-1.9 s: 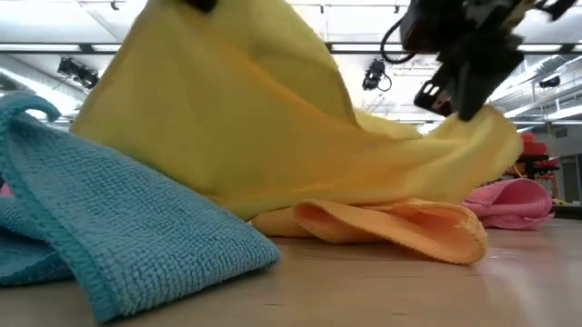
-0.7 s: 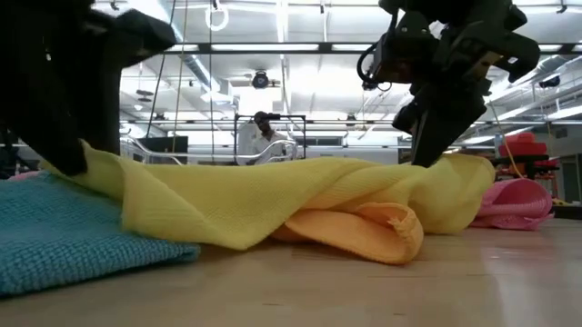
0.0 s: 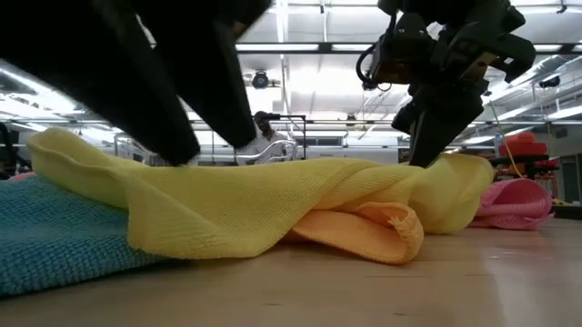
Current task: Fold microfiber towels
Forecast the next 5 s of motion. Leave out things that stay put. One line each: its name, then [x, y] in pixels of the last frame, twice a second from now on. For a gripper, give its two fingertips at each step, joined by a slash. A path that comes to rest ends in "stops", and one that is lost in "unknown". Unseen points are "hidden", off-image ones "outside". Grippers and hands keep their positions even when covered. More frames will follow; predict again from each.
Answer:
yellow microfiber towel: [271, 194] [271, 197] [272, 198] [273, 198] [276, 194] [263, 144] [256, 141] [251, 154] [246, 166] [271, 192] [277, 196]
blue microfiber towel: [64, 234] [64, 234] [64, 234] [64, 234] [71, 230] [76, 227] stops
robot's left gripper: [238, 149]/[170, 166] [217, 185]/[128, 226] [207, 218]/[132, 262] [218, 231]/[162, 267] [224, 232]/[217, 237] [223, 1]/[221, 0] outside outside [45, 41]/[38, 38] [82, 155]/[79, 155] [88, 163]/[82, 165]
robot's right gripper: [415, 171]/[415, 171] [409, 171]/[409, 172] [408, 170]/[407, 171] [406, 169]/[405, 169] [406, 169]/[405, 169] [434, 123]/[433, 124] [563, 44]/[559, 46] outside [482, 182]/[473, 185] [542, 178]/[518, 188] [532, 129]/[510, 143]

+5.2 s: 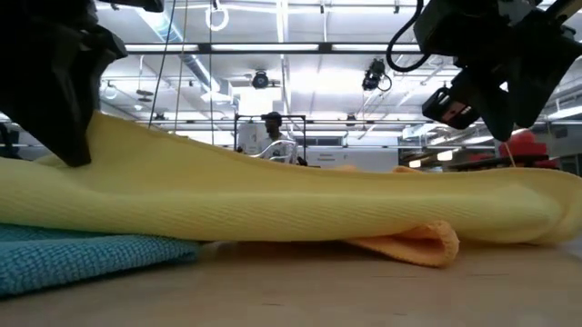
yellow microfiber towel: [277, 195] [277, 195] [277, 195] [241, 174] [220, 176] [218, 176] [218, 177] [218, 178] [218, 179] [221, 178] [227, 175]
robot's left gripper: [101, 160]/[87, 165] [134, 153]/[120, 160] [127, 148]/[125, 149] [36, 109]/[30, 108] outside outside outside outside [4, 103]/outside [4, 103]/outside [5, 98]/outside
robot's right gripper: [528, 123]/[507, 137] [518, 127]/[498, 140] [537, 165]/[515, 172] [533, 138]/[501, 146] [474, 125]/[442, 132] [464, 160]/[438, 167] [463, 141]/[430, 156] [474, 184]/[438, 194] [434, 199]/[423, 201] [445, 186]/[442, 187] [453, 154]/[453, 154]

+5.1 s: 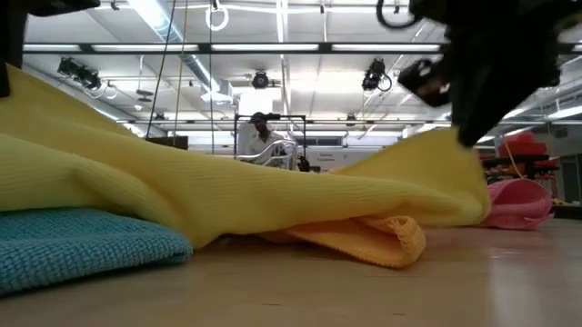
yellow microfiber towel: [227, 174] [236, 109] [261, 88] [286, 68] [321, 64] [343, 62] [306, 55] [279, 55] [286, 82] [288, 104] [300, 104]
robot's right gripper: [465, 139]/[465, 139] [530, 18]/[530, 18] outside outside outside outside outside outside [452, 31]/[452, 31] outside outside

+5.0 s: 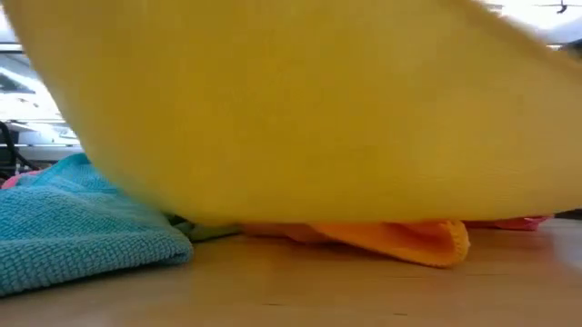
yellow microfiber towel: [300, 104] [303, 119] [325, 140] [373, 159] [403, 167] [409, 186] [409, 185] [409, 184] [417, 188] [425, 192] [427, 194]
robot's left gripper: outside outside outside outside [447, 44]/[448, 43] [453, 87]/[454, 87] [461, 81]/[462, 80] [459, 82]/[460, 82] [454, 59]/[460, 55] [282, 128]/[273, 130] [294, 169]/[283, 170]
robot's right gripper: outside outside outside [573, 89]/[526, 101] [513, 89]/[484, 101] [475, 76]/[451, 93] [466, 117]/[446, 129] [465, 108]/[449, 118] [469, 128]/[468, 128] [505, 143]/[503, 143] [509, 143]/[508, 143]

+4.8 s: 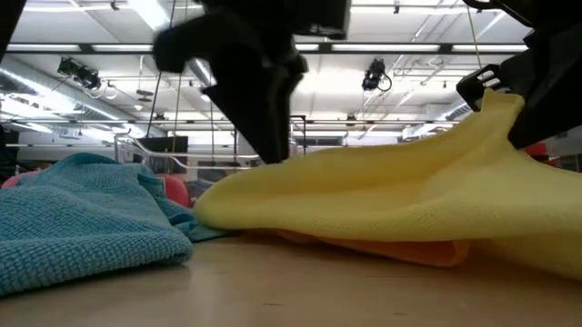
yellow microfiber towel: [427, 193] [427, 195] [427, 196] [427, 195] [422, 193] [416, 191] [409, 188] [409, 182] [432, 168] [468, 163] [477, 198]
robot's left gripper: [284, 160]/[276, 167] [295, 164]/[285, 154] [299, 177]/[289, 169] [260, 191]/[252, 188] [215, 194]/[208, 193] [181, 188]/[179, 188] [177, 177]/[177, 177] [181, 162]/[181, 162] [225, 151]/[224, 151] [342, 108]/[342, 108] [364, 167]/[364, 168]
robot's right gripper: [509, 143]/[508, 143] [509, 143]/[508, 143] [510, 143]/[509, 143] [511, 145]/[510, 145] [513, 145]/[511, 146] [515, 146]/[513, 146] [515, 145]/[513, 146] [530, 136]/[529, 136] [574, 107]/[574, 107] outside outside

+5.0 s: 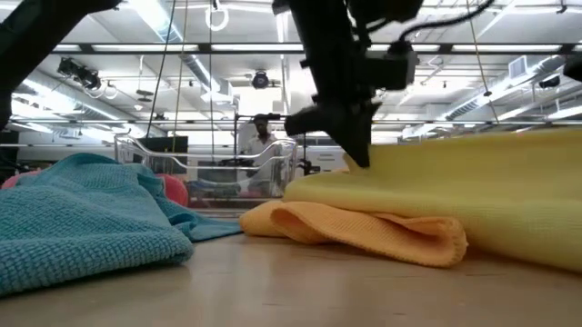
yellow microfiber towel: [477, 198] [479, 203] [480, 207] [482, 212] [482, 212] [484, 212] [486, 213] [500, 204] [491, 198] [470, 194] [459, 200]
robot's left gripper: [364, 167]/[364, 168] [391, 183]/[390, 184] [399, 172]/[395, 186] [400, 158]/[392, 171] [395, 164]/[387, 174] [394, 164]/[388, 173] [405, 161]/[399, 170] [403, 154]/[398, 166] [434, 176]/[440, 205] [381, 178]/[374, 205] [379, 171]/[372, 194]
robot's right gripper: outside outside outside outside outside outside outside outside [511, 124]/[505, 125] [481, 171]/[478, 171] [468, 177]/[465, 176]

